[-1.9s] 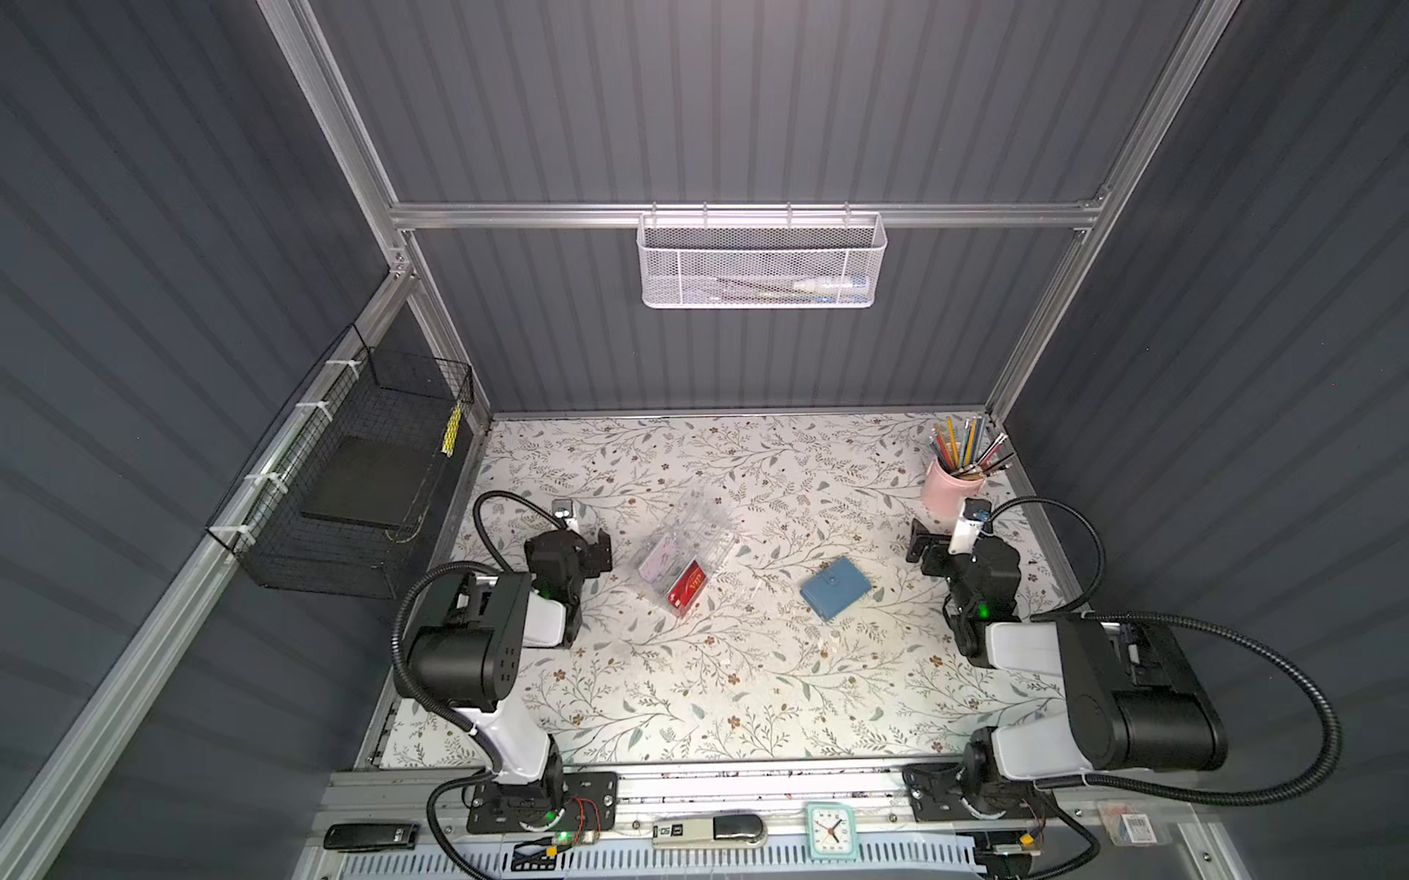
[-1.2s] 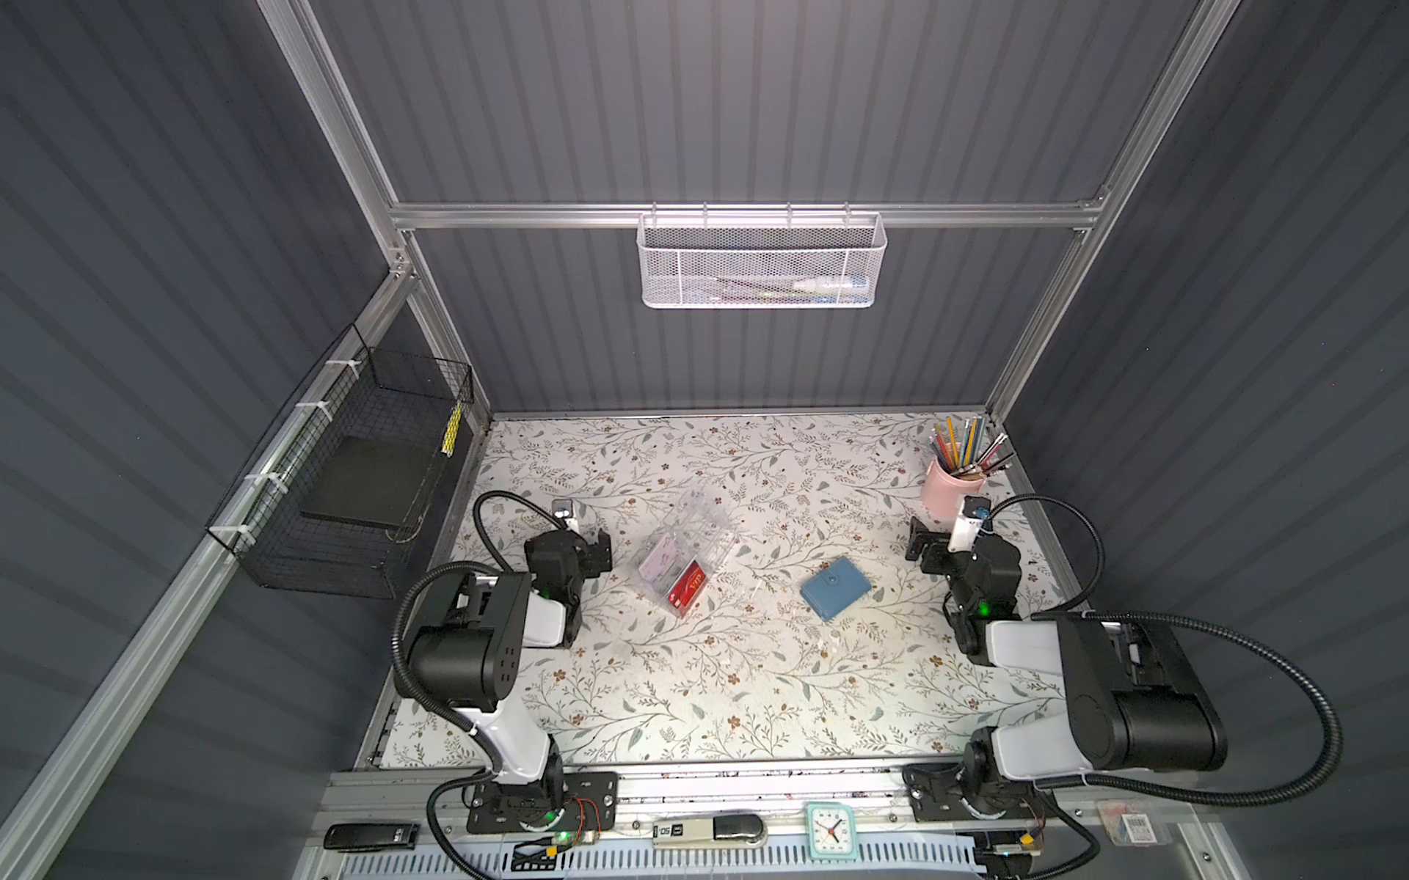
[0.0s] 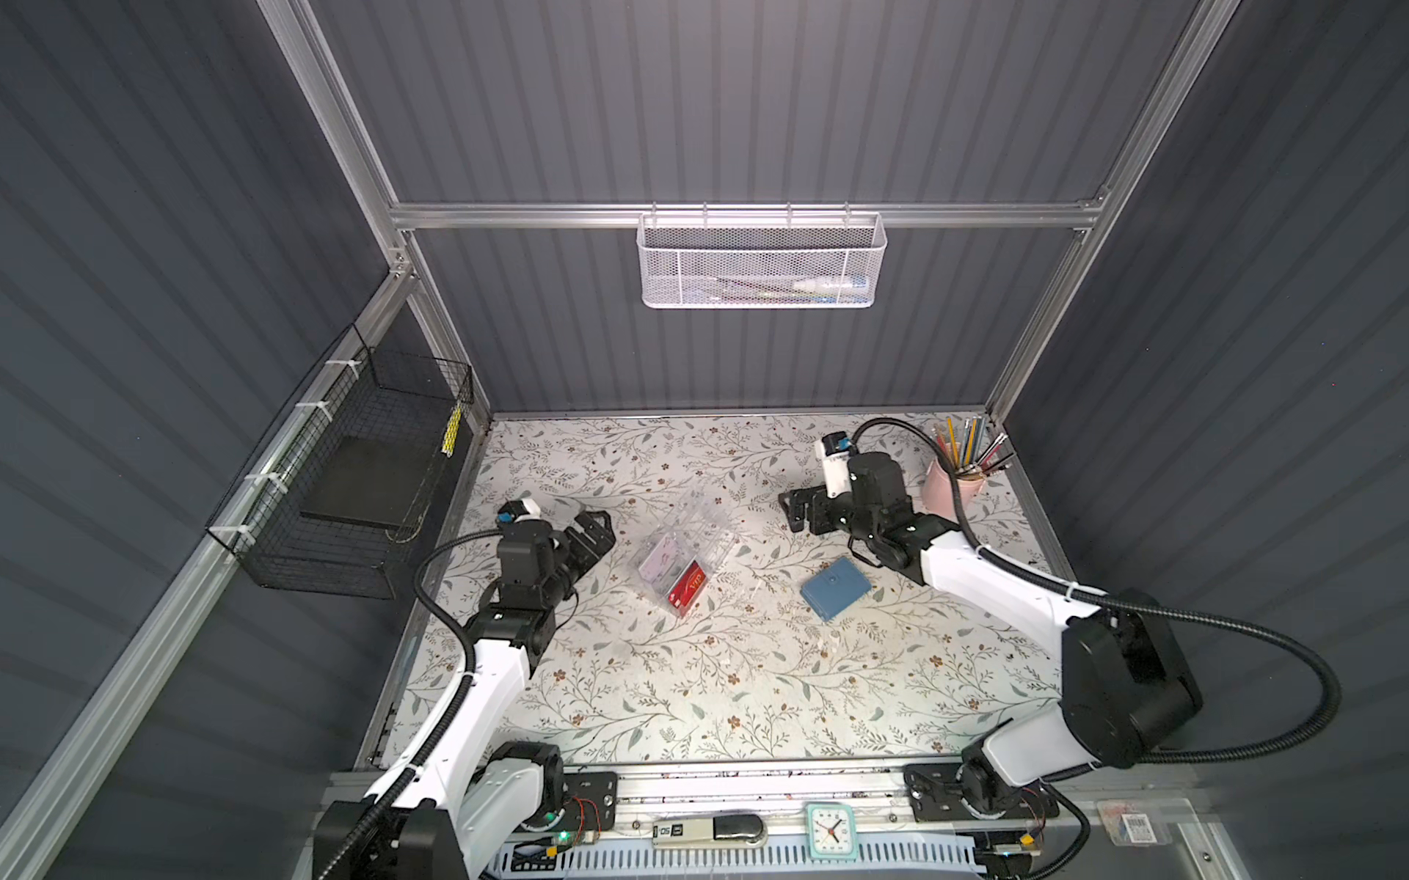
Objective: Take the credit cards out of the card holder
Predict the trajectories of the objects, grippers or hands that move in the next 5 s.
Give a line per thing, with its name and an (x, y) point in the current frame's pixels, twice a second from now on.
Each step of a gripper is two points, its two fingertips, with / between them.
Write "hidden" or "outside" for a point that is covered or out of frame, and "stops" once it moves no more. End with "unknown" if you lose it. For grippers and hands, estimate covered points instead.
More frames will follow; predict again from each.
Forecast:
clear acrylic card organizer: (685, 552) (685, 552) (685, 552) (685, 552) (694, 539) (707, 532) (716, 529) (725, 525) stops
robot's left gripper: (571, 548)/(607, 514) (609, 569)/(633, 532) (624, 582)/(646, 543) (635, 578)/(658, 540) (641, 560)/(665, 523) (648, 545)/(675, 512) (665, 534)/(692, 504) (675, 521)/(704, 493) (663, 519)/(700, 497) (675, 536)/(714, 514) (692, 539)/(729, 515)
robot's right gripper: (782, 497)/(829, 488) (719, 519)/(757, 498) (709, 530)/(745, 509) (704, 528)/(738, 509) (713, 518)/(745, 504) (715, 524)/(746, 512) (733, 538)/(768, 528) (741, 539)/(779, 532) (748, 526)/(788, 518) (764, 532)/(806, 523) (776, 542)/(820, 532)

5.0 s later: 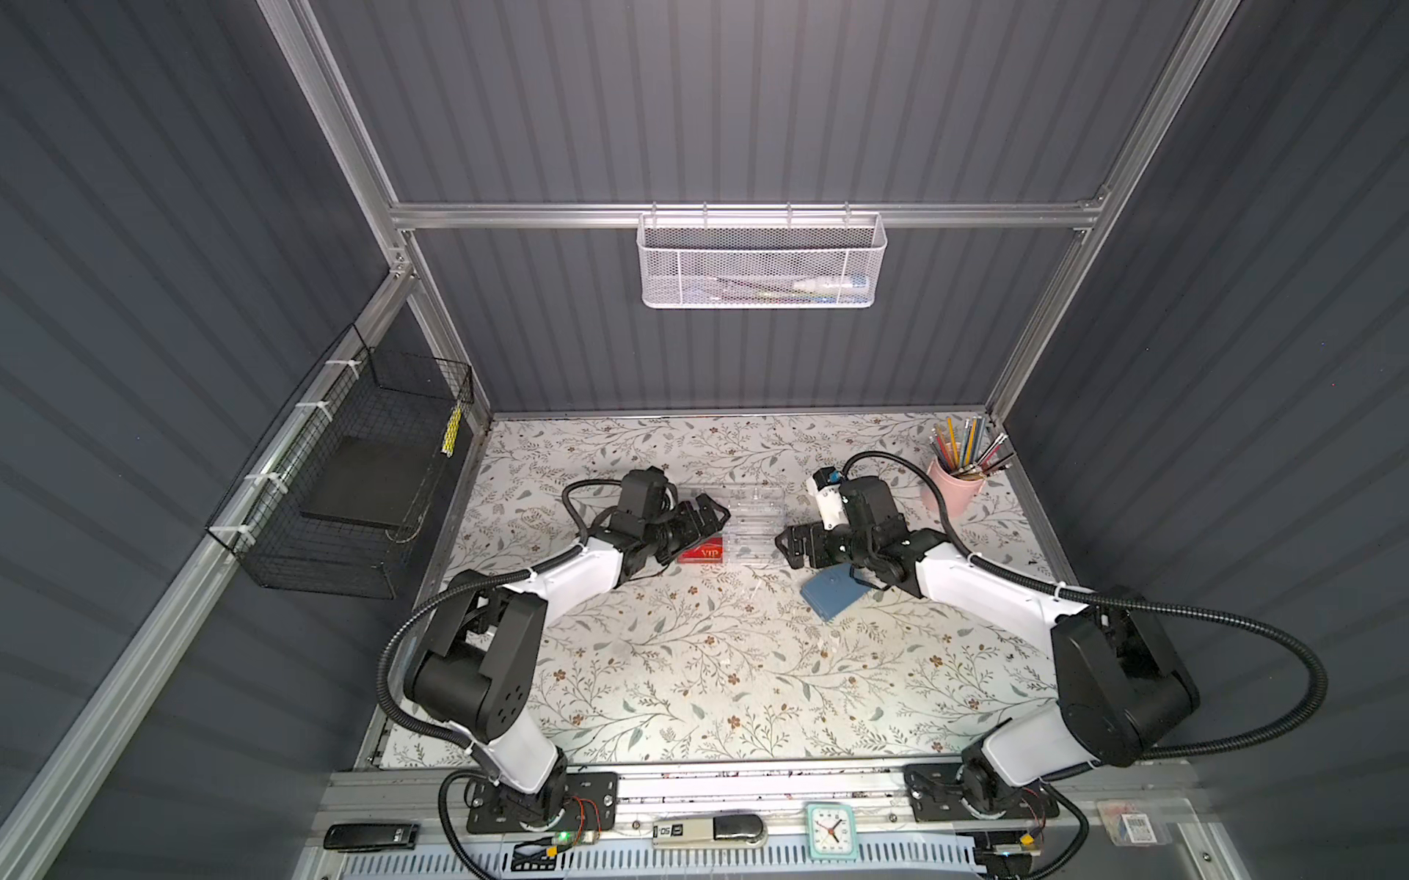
robot's left gripper: (692, 539)/(729, 515) (696, 524)/(732, 500) (694, 522)/(732, 500) (733, 533)/(780, 528) (775, 560)/(820, 555) (796, 561)/(837, 548) (806, 569)/(845, 553) (815, 570)/(854, 554) stops
robot's right gripper: (776, 542)/(820, 532) (778, 547)/(823, 539) (793, 546)/(839, 544) (845, 576)/(889, 592) (842, 586)/(875, 612) (835, 582)/(858, 606) (834, 577)/(852, 599) (829, 585)/(846, 603) (834, 583)/(849, 600) (833, 576)/(849, 592) (830, 566)/(844, 579)

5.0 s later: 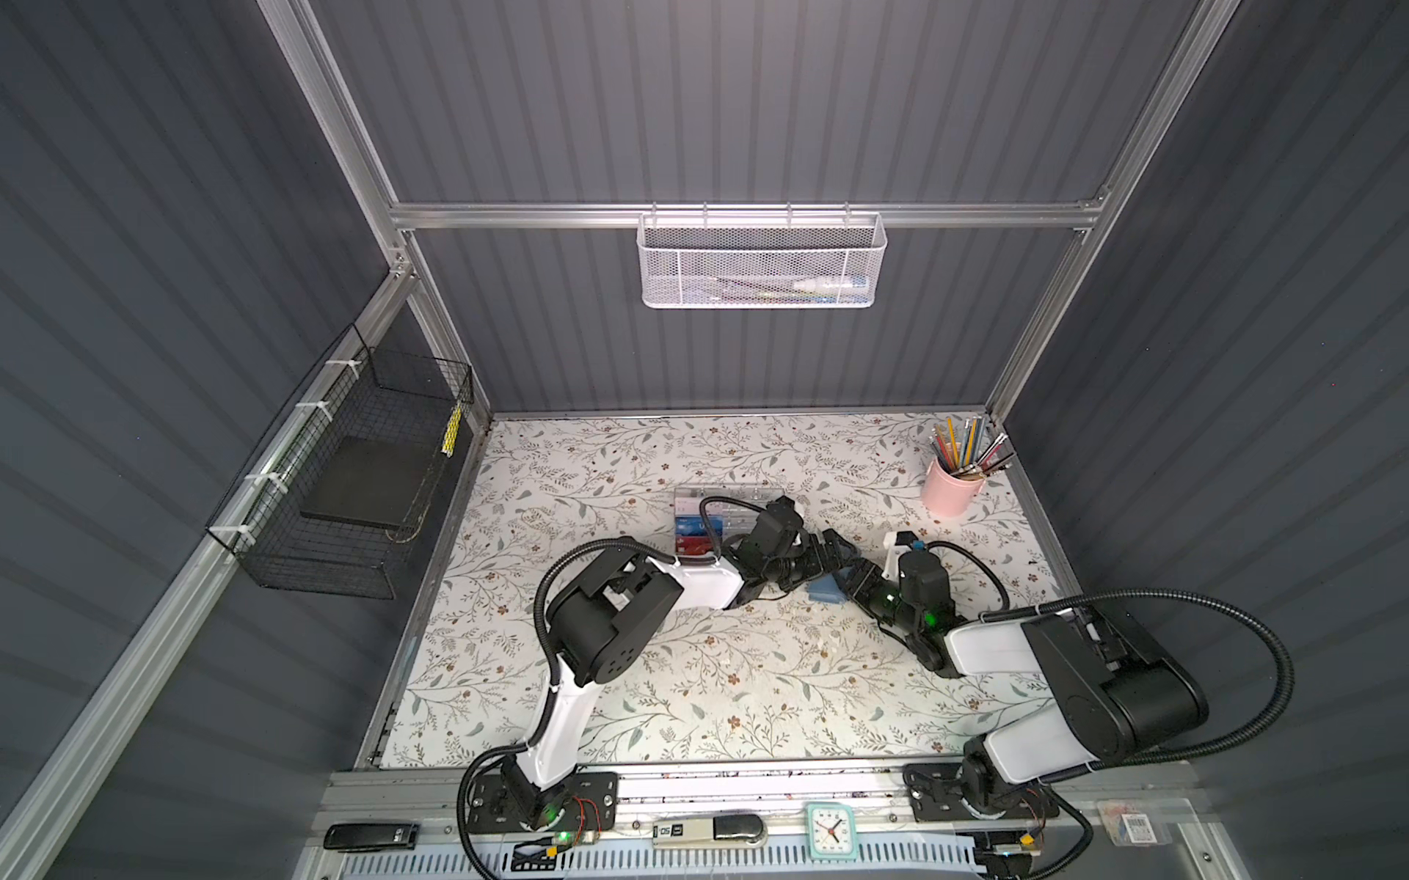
blue card holder: (830, 579) (830, 579) (833, 579) (846, 567) (852, 550) (840, 552) stops
robot's left gripper: (819, 570)/(857, 552) (819, 571)/(857, 553) (812, 566)/(851, 547) (805, 531)/(849, 518) (775, 550)/(823, 543) (758, 559)/(806, 550) (775, 561)/(818, 550) (784, 570)/(824, 560) (785, 567)/(824, 557) (796, 559)/(828, 551) (806, 563)/(827, 559)
robot's right gripper: (830, 566)/(844, 579) (833, 567)/(841, 573) (834, 572)/(841, 578) (850, 566)/(860, 571) (851, 529)/(863, 530) (834, 546)/(846, 544) stops

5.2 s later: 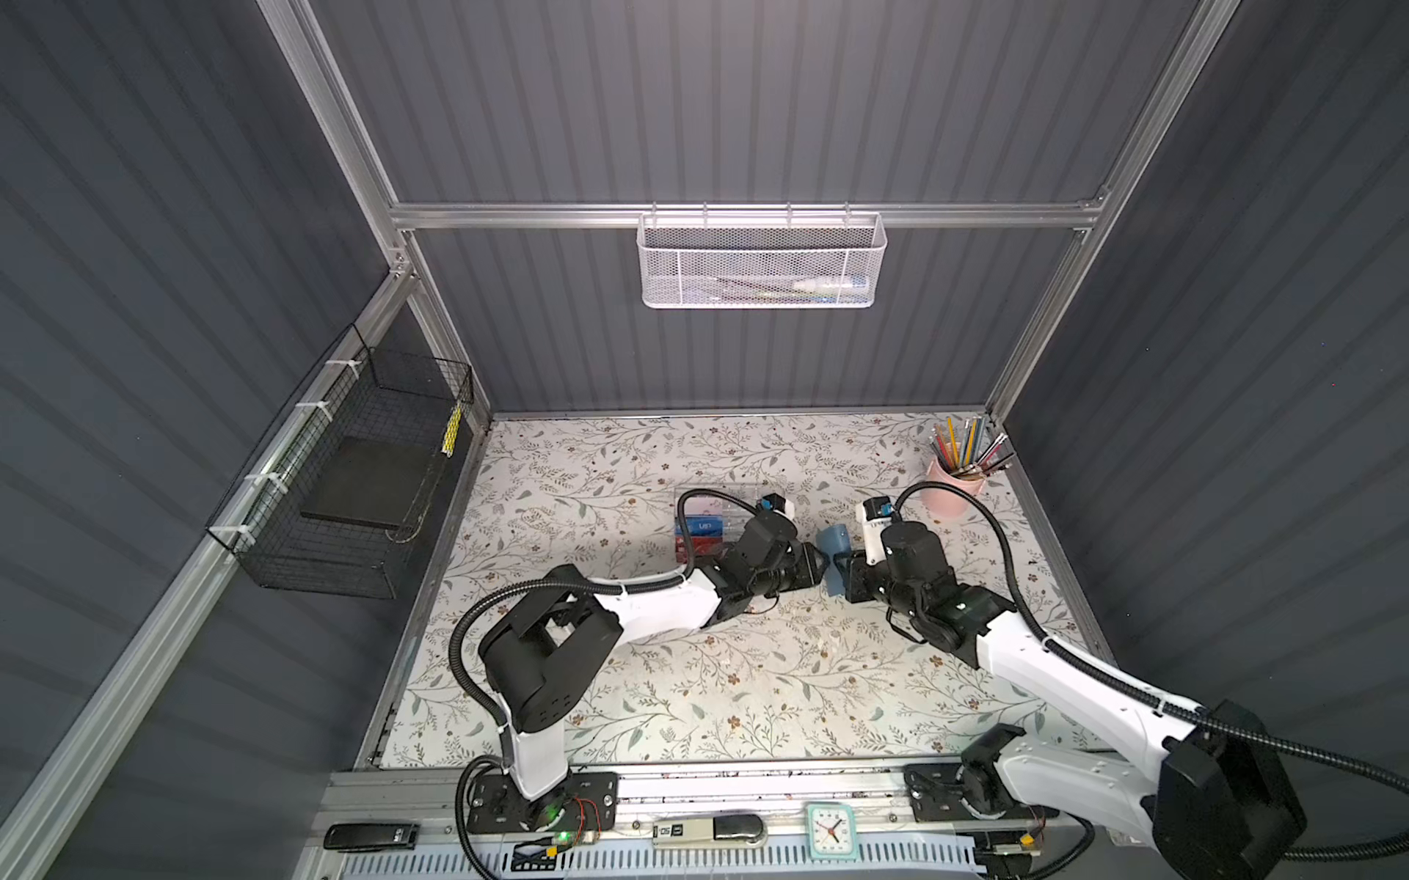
blue card holder: (834, 559) (834, 559) (834, 559) (834, 561) (831, 566) (828, 567) (821, 569) (809, 580) (805, 594) stops
robot's left gripper: (813, 565)/(829, 561) (821, 563)/(827, 562) (824, 562)/(825, 562) (824, 563)/(824, 563) (817, 569)/(818, 568) (805, 578)/(806, 578) (798, 583)/(799, 583) (783, 592)/(784, 592) (765, 601)/(766, 601) (754, 604)/(766, 604) (755, 606)/(771, 607)
robot's right gripper: (835, 557)/(848, 556) (835, 558)/(848, 557) (836, 559)/(848, 557) (836, 559)/(848, 557) (833, 563)/(845, 563) (832, 562)/(844, 562) (826, 566)/(838, 566) (816, 579)/(827, 580) (805, 590)/(816, 593) (800, 588)/(810, 590) (806, 598)/(827, 602)

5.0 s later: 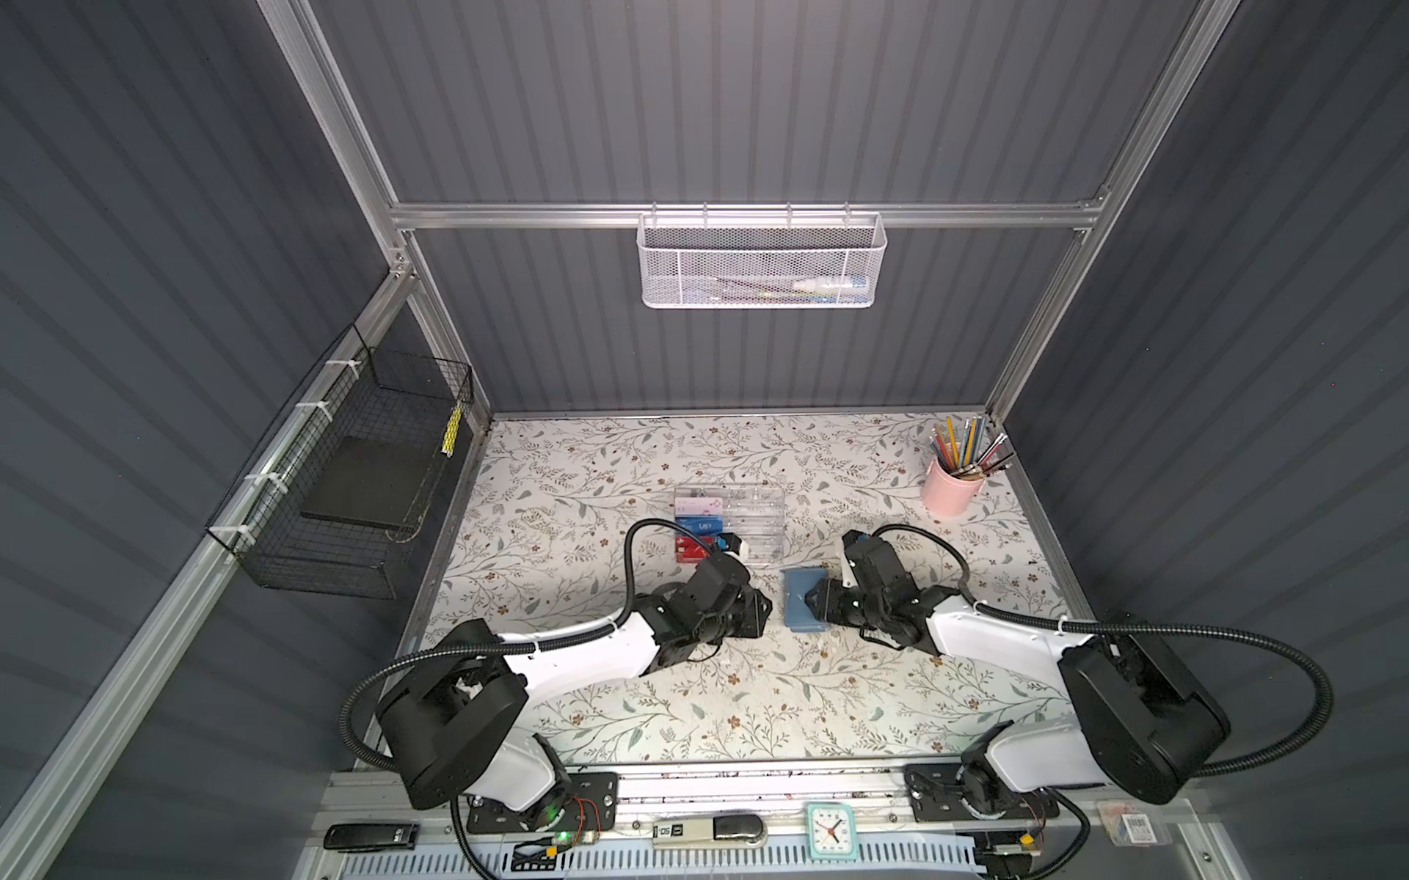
robot's left gripper: (755, 606)/(771, 607) (763, 598)/(794, 599) (731, 591)/(776, 584) (724, 600)/(766, 591) (723, 598)/(762, 585) (738, 595)/(771, 577) (750, 598)/(779, 575) (744, 603)/(778, 585) (753, 605)/(788, 596) (750, 606)/(780, 603) (761, 604)/(771, 604)
robot's right gripper: (806, 598)/(827, 602) (811, 591)/(849, 596) (803, 610)/(853, 611) (799, 594)/(851, 595) (780, 596)/(831, 594) (770, 597)/(821, 594) (777, 597)/(828, 595) (787, 603)/(838, 602) (802, 606)/(853, 607) stops

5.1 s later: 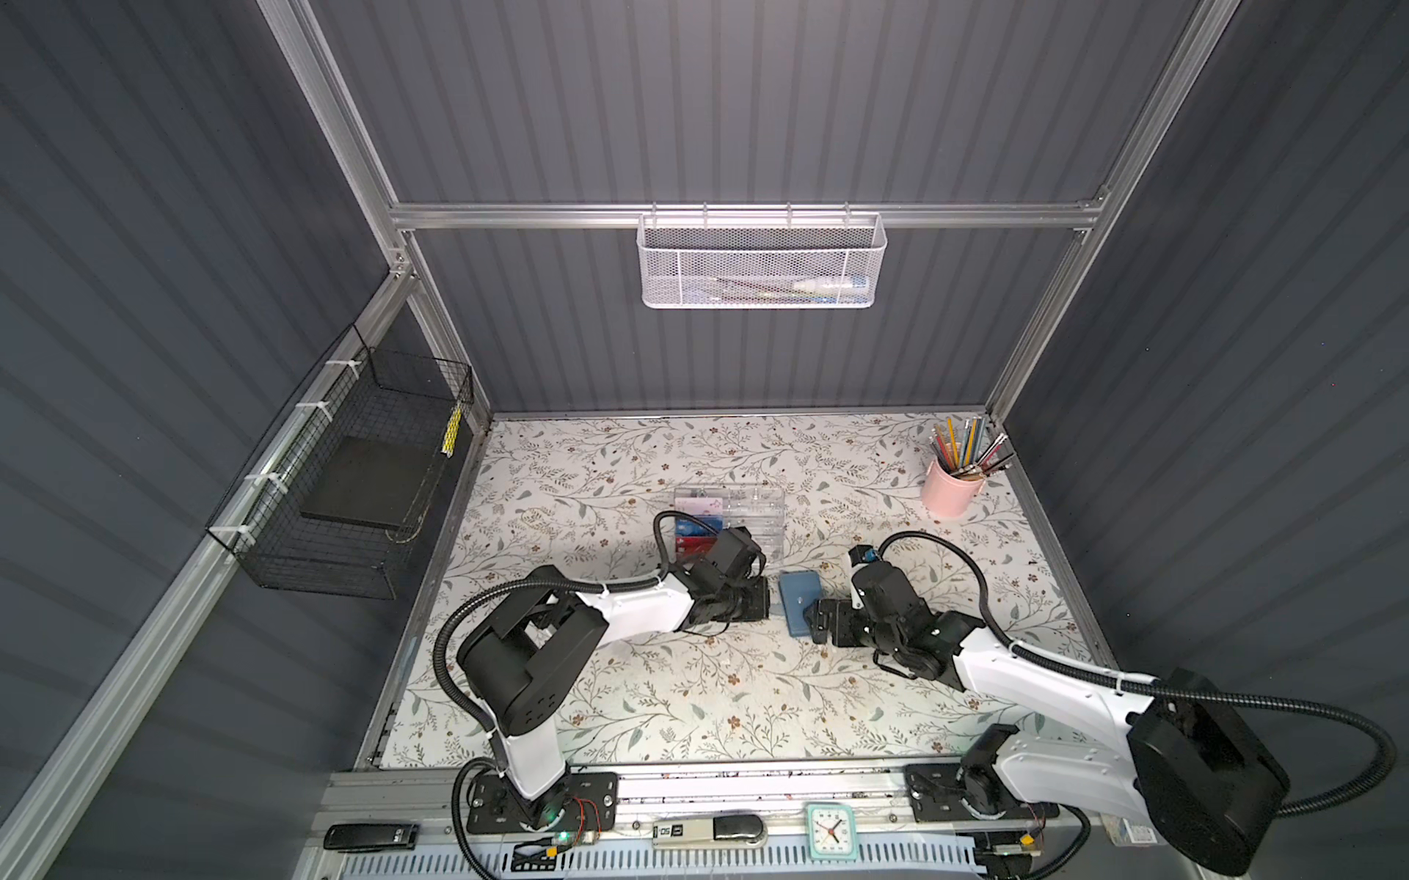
robot's right gripper: (805, 613)/(854, 613) (785, 609)/(835, 604) (783, 615)/(834, 609) (787, 610)/(839, 605) (790, 604)/(843, 599) (801, 594)/(855, 592) (813, 596)/(866, 595) (828, 593)/(881, 596) (839, 597)/(892, 604) (840, 583)/(894, 591) (810, 555)/(864, 557)

